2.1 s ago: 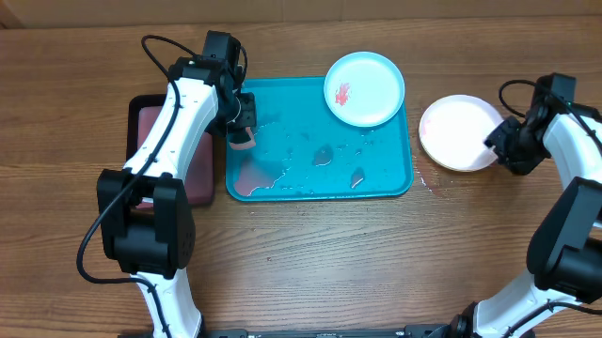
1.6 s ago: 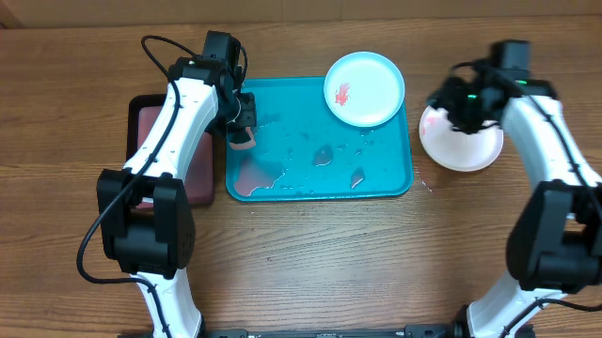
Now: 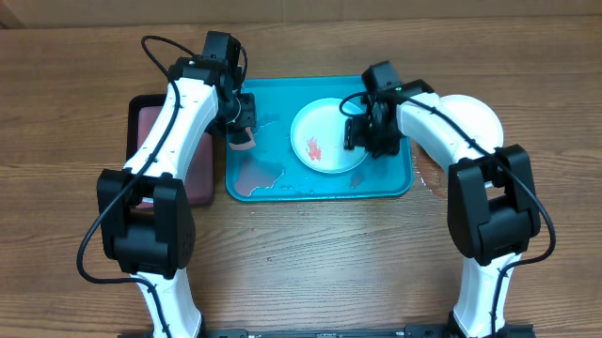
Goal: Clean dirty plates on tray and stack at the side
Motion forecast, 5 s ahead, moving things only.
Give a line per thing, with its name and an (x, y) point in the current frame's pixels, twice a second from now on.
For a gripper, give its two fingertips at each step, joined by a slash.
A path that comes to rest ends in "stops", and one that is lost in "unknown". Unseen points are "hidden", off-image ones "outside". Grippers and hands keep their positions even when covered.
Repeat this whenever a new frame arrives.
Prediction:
light blue plate: (331, 135) (331, 135) (321, 140) (312, 137) (304, 135) (299, 138) (296, 142) (290, 146) (283, 151) stops
green and pink sponge: (242, 137) (242, 137) (242, 137) (259, 139) (276, 141) (276, 145) (272, 151) (277, 150) (288, 145) (284, 146) (281, 148)
robot's left gripper: (240, 126)/(241, 126) (240, 126)/(241, 126) (240, 126)/(241, 126) (252, 118)/(253, 118) (280, 131)/(280, 131) (296, 144)/(296, 144) (267, 126)/(268, 126) (300, 152)/(300, 152) (276, 136)/(276, 136) (297, 147)/(298, 147) (268, 132)/(268, 132)
robot's right gripper: (349, 150)/(378, 153) (364, 131)/(376, 128) (362, 145)/(362, 145) (343, 153)/(343, 153) (342, 153)/(342, 153) (342, 153)/(342, 153) (338, 154)/(338, 154) (333, 161)/(333, 161) (326, 165)/(326, 165) stops

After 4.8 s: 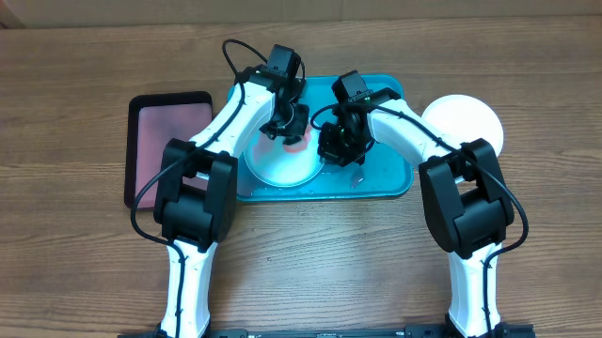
light blue plate: (284, 150) (279, 159) (281, 155) (283, 151) (330, 130) (367, 97) (376, 83) (377, 86) (377, 92) (357, 115) (394, 106)
green and pink sponge: (294, 140) (262, 160) (266, 152) (256, 129) (251, 118) (253, 133) stops
robot's left gripper: (288, 129)/(289, 129) (262, 158)/(262, 158) (288, 135)/(288, 135) (249, 123)/(249, 123) (247, 105)/(248, 104) (252, 128)/(252, 128) stops
robot's right gripper: (326, 166)/(326, 166) (324, 168)/(324, 168) (327, 165)/(327, 165) (326, 166)/(326, 166) (382, 145)/(382, 145) (417, 109)/(417, 109) (415, 94)/(415, 94) (417, 93)/(417, 93) (421, 108)/(421, 108) (403, 131)/(403, 131) (419, 133)/(419, 133)

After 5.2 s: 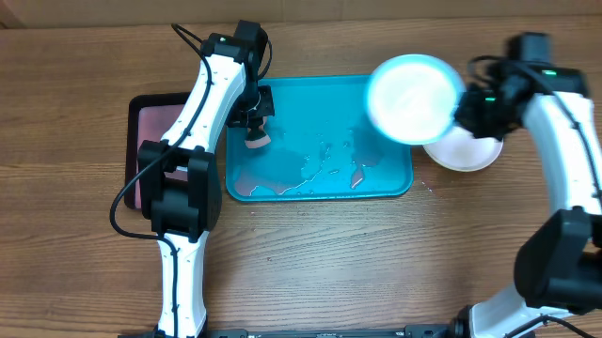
light blue plate: (415, 100) (482, 110) (463, 130) stops
green and pink sponge: (257, 134) (257, 133) (257, 133) (229, 102) (189, 118) (177, 150) (180, 155) stops
robot's left gripper: (255, 125)/(255, 125) (255, 124)/(255, 124) (255, 124)/(255, 124) (224, 89)/(224, 89) (173, 116)/(173, 116) (177, 152)/(178, 151) (155, 148)/(188, 140) (101, 102)/(158, 84) (85, 101)/(147, 80) stops
robot's right gripper: (461, 129)/(461, 129) (520, 143)/(520, 143) (496, 155)/(499, 158) (467, 131)/(501, 156) (435, 108)/(477, 129) (420, 108)/(464, 127) (420, 109)/(464, 127) (431, 98)/(480, 115) (474, 102)/(545, 113) (503, 167)/(575, 183) (517, 184)/(588, 198)

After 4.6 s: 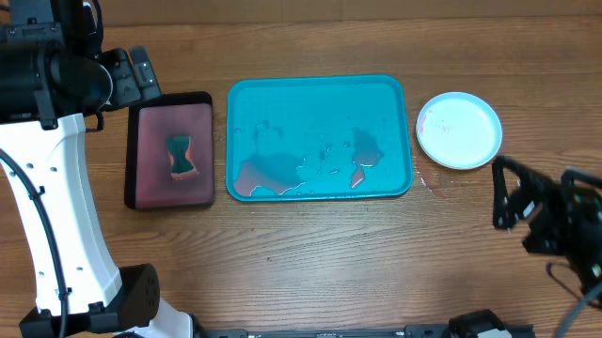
robot's left gripper: (85, 101)/(147, 81) (85, 102)/(147, 80) (85, 102)/(147, 80) (85, 102)/(147, 80) (85, 102)/(147, 80) (85, 102)/(147, 80) (83, 105)/(146, 84) (82, 251)/(148, 226) (68, 263)/(137, 236) (117, 173)/(184, 176) (154, 192)/(209, 197)
robot's right gripper: (507, 188)/(577, 200) (515, 167)/(585, 180) (456, 168)/(509, 169) (437, 183)/(483, 183) (429, 191)/(475, 192) stops

